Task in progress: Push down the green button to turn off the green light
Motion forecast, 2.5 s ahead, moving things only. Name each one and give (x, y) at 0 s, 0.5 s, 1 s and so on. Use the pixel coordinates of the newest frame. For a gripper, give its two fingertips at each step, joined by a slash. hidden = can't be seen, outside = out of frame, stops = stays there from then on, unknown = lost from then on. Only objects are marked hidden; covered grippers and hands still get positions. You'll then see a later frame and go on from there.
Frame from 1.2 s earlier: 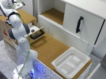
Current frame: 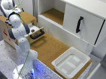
gripper: (16, 17)/(10, 18) (16, 18)/(13, 19) (15, 20)/(15, 20) (14, 20)/(14, 20) (14, 22)/(14, 22) (15, 21)/(15, 21)

